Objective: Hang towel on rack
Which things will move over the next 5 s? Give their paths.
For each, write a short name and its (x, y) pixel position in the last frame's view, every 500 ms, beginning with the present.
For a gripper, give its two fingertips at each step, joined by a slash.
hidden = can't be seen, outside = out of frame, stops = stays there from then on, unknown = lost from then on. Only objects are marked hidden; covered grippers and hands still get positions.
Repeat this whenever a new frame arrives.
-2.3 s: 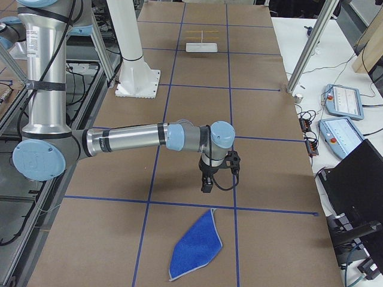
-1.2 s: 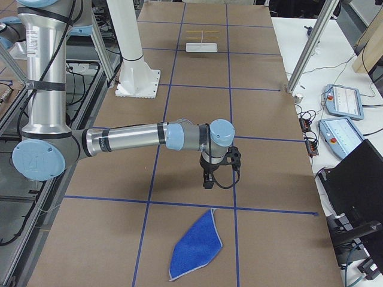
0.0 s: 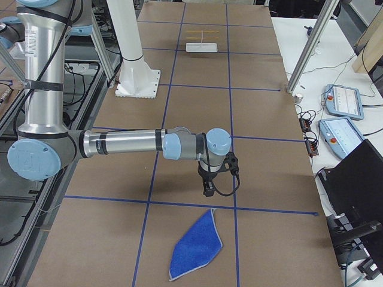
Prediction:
blue towel: (196, 246) (196, 246) (196, 246) (196, 246) (196, 246) (196, 246) (196, 246) (196, 246) (199, 244) (206, 225) (218, 177)
robot's right gripper: (201, 173)/(206, 193) (193, 197)/(205, 215) (190, 212)/(201, 231) (200, 210)/(208, 229) (201, 204)/(207, 223) (203, 204)/(209, 222) (203, 207)/(208, 221) (203, 210)/(207, 221) (206, 215)/(207, 215) (220, 200)/(220, 200) (232, 155)/(232, 155)

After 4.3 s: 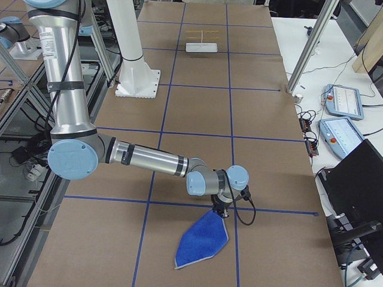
blue towel: (202, 240) (214, 192) (226, 144) (237, 100) (241, 87) (244, 73) (245, 65) (245, 63) (245, 62) (244, 61) (243, 60)
robot's left gripper: outside outside (223, 8)/(223, 10) (226, 26)/(231, 28) (224, 36)/(235, 36) (224, 45)/(236, 42) (220, 50)/(232, 47) (214, 57)/(227, 54) (222, 59)/(234, 54) (225, 60)/(238, 54) (224, 62)/(237, 55)
robot's right gripper: (215, 208)/(215, 209) (229, 169)/(229, 170) (239, 124)/(239, 124) (246, 84)/(246, 84) (251, 64)/(251, 64) (252, 54)/(252, 54) (253, 47)/(253, 48) (253, 46)/(253, 46) (253, 45)/(252, 45) (252, 44)/(252, 44) (250, 42)/(250, 42)

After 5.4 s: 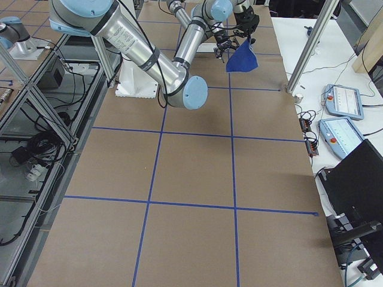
blue towel: (242, 59) (242, 61) (241, 64) (237, 64) (227, 62) (218, 59) hidden hidden (202, 33) stops
robot's left gripper: (224, 62)/(237, 55) (225, 62)/(237, 55) (232, 59)/(235, 58) (233, 58)/(233, 58) (229, 52)/(229, 52) (224, 47)/(224, 47) (218, 40)/(218, 40) (208, 31)/(208, 31) (206, 24)/(206, 24) (208, 20)/(208, 20) (209, 20)/(209, 20)
robot's right gripper: (249, 41)/(249, 41) (247, 40)/(246, 40) (246, 41)/(246, 41) (247, 41)/(239, 46) (247, 41)/(232, 51) (244, 54)/(231, 65) (239, 67)/(230, 79) (233, 80)/(226, 92) (231, 85)/(226, 97) (233, 86)/(227, 98) (235, 85)/(229, 97)

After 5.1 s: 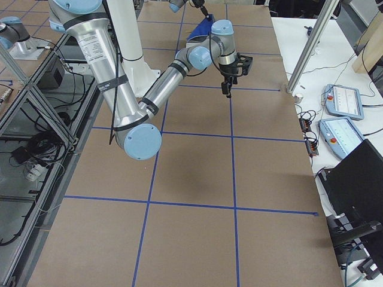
robot's left gripper: (209, 20)/(209, 20) (210, 19)/(209, 18) (212, 15)/(211, 15) (219, 6)/(218, 7) outside/(222, 3) outside outside outside stops
robot's right gripper: (235, 85)/(229, 97) (235, 85)/(230, 97) (235, 85)/(230, 98) (235, 88)/(229, 100) (232, 101)/(228, 114) (225, 119)/(223, 134) (214, 148)/(216, 166) (205, 161)/(210, 180) (207, 164)/(212, 183) (211, 166)/(216, 185) (212, 165)/(217, 184)

